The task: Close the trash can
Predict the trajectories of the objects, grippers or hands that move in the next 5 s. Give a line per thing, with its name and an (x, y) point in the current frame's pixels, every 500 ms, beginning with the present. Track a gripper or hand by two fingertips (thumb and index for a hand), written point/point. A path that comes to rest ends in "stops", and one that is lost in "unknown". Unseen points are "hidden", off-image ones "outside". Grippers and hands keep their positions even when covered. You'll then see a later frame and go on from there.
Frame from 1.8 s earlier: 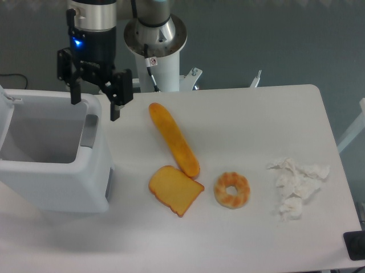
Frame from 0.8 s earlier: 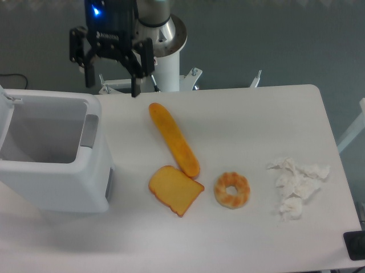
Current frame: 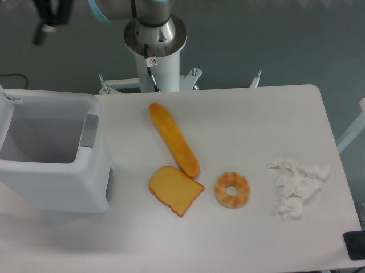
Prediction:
white trash can lid: (3, 114) (3, 114) (3, 114) (3, 114) (3, 114) (3, 114) (5, 107) (8, 105) (13, 118) (19, 120) (24, 122)
gripper: (32, 41)/outside outside outside outside outside outside outside outside (21, 95)/outside (41, 103)/(0, 81) (45, 108)/(4, 86)

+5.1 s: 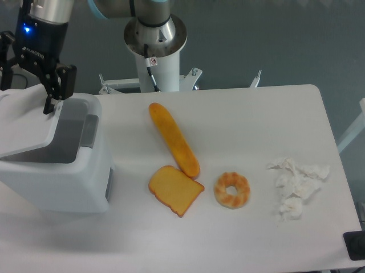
white trash can lid: (25, 122) (29, 124) (33, 126) (36, 128) stops
slice of toast: (175, 189) (175, 189) (175, 189) (175, 189) (175, 189) (175, 189) (175, 189) (175, 189) (175, 189) (175, 189) (162, 196)
human hand: outside outside outside outside outside outside outside outside outside (130, 242)/(140, 218) (148, 224)/(155, 209)
gripper: (46, 112)/(5, 91) (50, 117)/(11, 95) (60, 127)/(23, 106) (69, 129)/(32, 109) (70, 128)/(34, 108) (71, 128)/(35, 108) (69, 128)/(33, 107) (70, 127)/(34, 107) (78, 115)/(39, 96) (148, 117)/(108, 104) (227, 106)/(185, 105)

